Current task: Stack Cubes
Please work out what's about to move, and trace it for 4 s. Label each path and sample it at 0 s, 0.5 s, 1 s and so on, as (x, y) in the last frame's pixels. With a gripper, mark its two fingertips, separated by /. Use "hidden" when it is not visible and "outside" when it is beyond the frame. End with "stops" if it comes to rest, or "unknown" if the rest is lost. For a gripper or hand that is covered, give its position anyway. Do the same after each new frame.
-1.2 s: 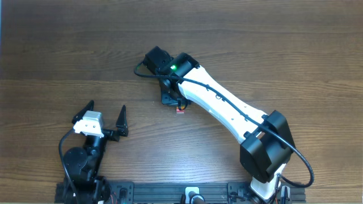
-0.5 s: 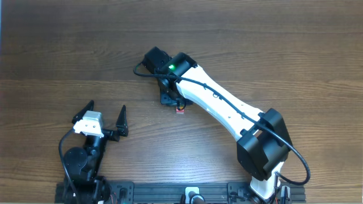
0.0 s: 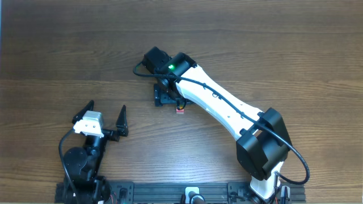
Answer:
robot's right gripper: (165, 101)/(193, 99) (202, 45)/(232, 47) (247, 60)/(280, 66) (253, 86)/(284, 92) (253, 99)/(283, 103) (249, 104)/(279, 105) stops

